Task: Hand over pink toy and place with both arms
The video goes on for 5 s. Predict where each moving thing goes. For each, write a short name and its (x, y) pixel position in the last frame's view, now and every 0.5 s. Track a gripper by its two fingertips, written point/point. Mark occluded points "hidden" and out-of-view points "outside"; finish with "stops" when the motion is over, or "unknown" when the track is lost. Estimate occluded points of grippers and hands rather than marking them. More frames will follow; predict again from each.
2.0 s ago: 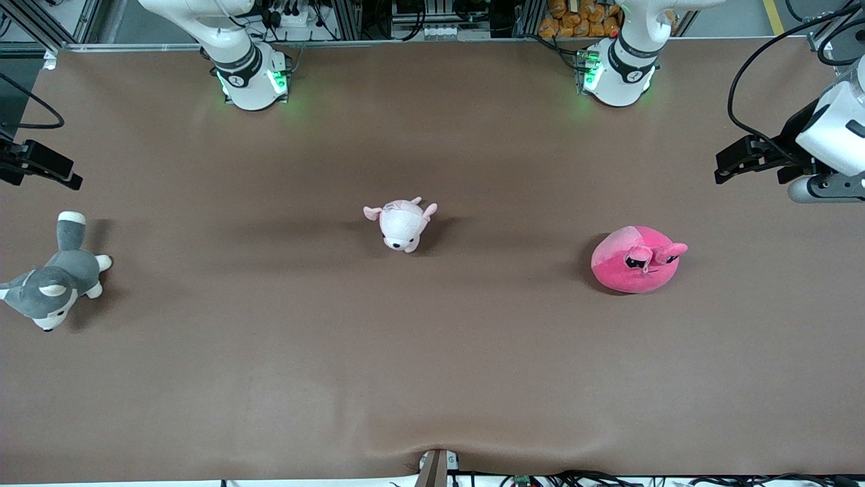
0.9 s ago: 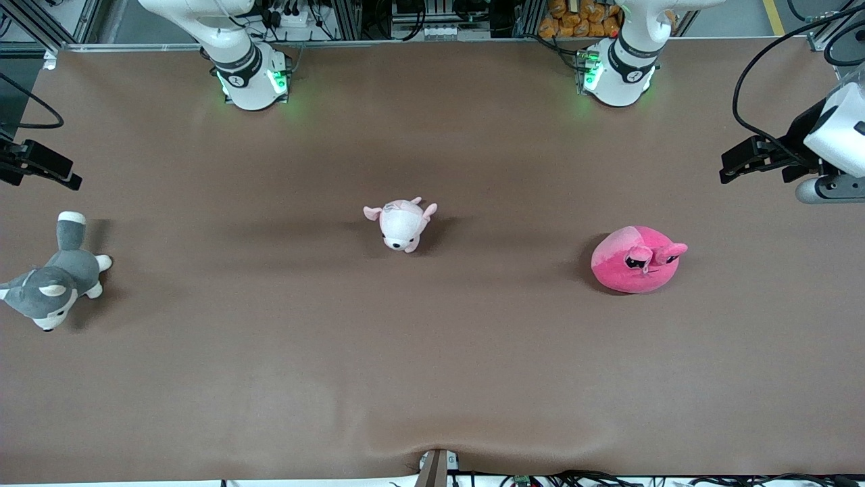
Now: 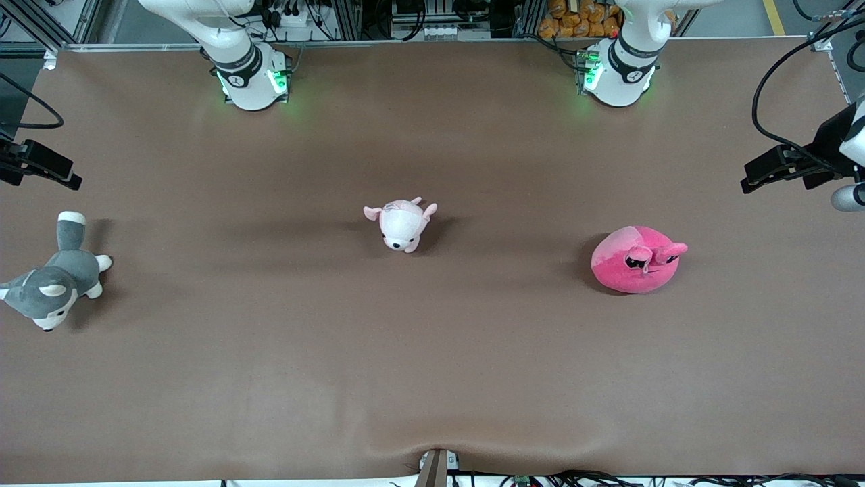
robot's left gripper: (748, 191)/(806, 186) (735, 198)/(791, 188) (723, 206)/(776, 196) (736, 216)/(788, 203) (751, 222)/(804, 207) (749, 231)/(801, 213) (753, 246)/(783, 211) (727, 261)/(734, 216) (703, 272)/(705, 228) (683, 272)/(684, 231) (678, 272)/(678, 231)
robot's right gripper: (22, 180)/(77, 185) (22, 180)/(77, 185) (23, 180)/(77, 185) (23, 180)/(77, 185) (23, 181)/(78, 185) (29, 183)/(83, 187) (70, 201)/(117, 209) (130, 236)/(175, 245) (186, 268)/(230, 274) (198, 262)/(241, 268) (213, 247)/(253, 258)

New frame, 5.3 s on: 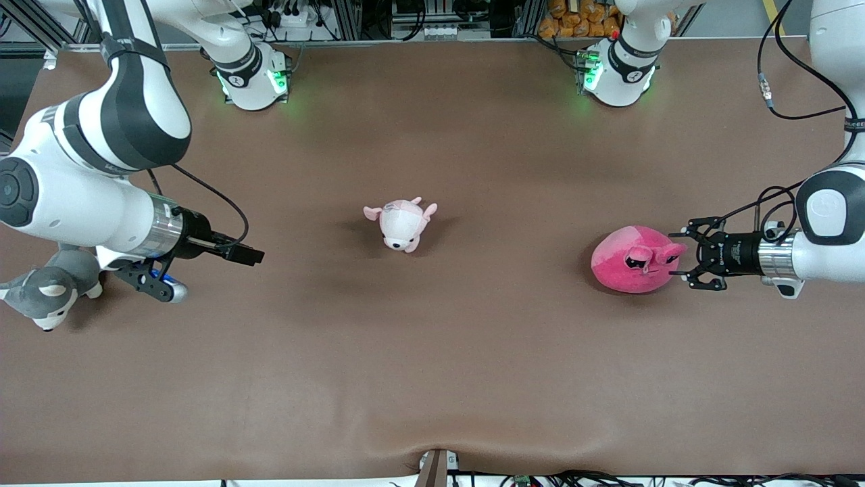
round pink plush toy: (637, 260) (635, 260) (635, 270) (617, 280) (566, 266) (539, 252) (512, 238) (486, 224) (481, 230) (478, 236) (449, 243)
robot's left gripper: (673, 269)/(672, 233) (664, 256)/(664, 245) (654, 259)/(654, 253) (638, 266)/(637, 260) (591, 252)/(590, 246) (550, 233)/(549, 227) (498, 209)/(497, 204) (489, 205)/(489, 200) (476, 206)/(476, 200) stops
robot's right gripper: (225, 240)/(260, 257) (245, 231)/(274, 256) (258, 228)/(283, 257) (287, 226)/(305, 262) (356, 213)/(372, 253) (418, 209)/(433, 248) (441, 208)/(456, 246) (445, 208)/(460, 246) (447, 206)/(463, 244) (454, 222)/(459, 235) (448, 233)/(450, 238)

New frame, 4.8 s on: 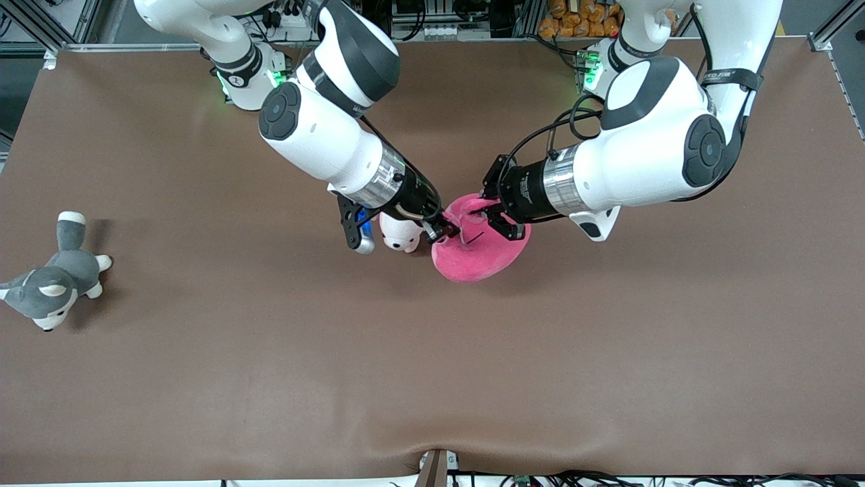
round pink plush toy: (478, 238) (413, 248) (348, 258) (287, 262) (243, 250) (223, 247) (214, 249) stops
robot's left gripper: (474, 207)/(473, 201) (487, 224)/(484, 195) (590, 242)/(596, 190) (654, 219)/(689, 185) (711, 194)/(757, 168) (746, 173)/(801, 156) (731, 160)/(786, 147) (726, 169)/(779, 158) (726, 168)/(779, 157) (725, 161)/(778, 151) (725, 151)/(779, 141)
robot's right gripper: (454, 228)/(456, 233) (419, 251)/(420, 256) (330, 254)/(331, 259) (260, 254)/(260, 259) (212, 243)/(214, 248) (185, 234)/(186, 239) (177, 221)/(190, 245) (136, 227)/(162, 252) (97, 212)/(139, 216) (69, 170)/(122, 166) (58, 161)/(112, 158)

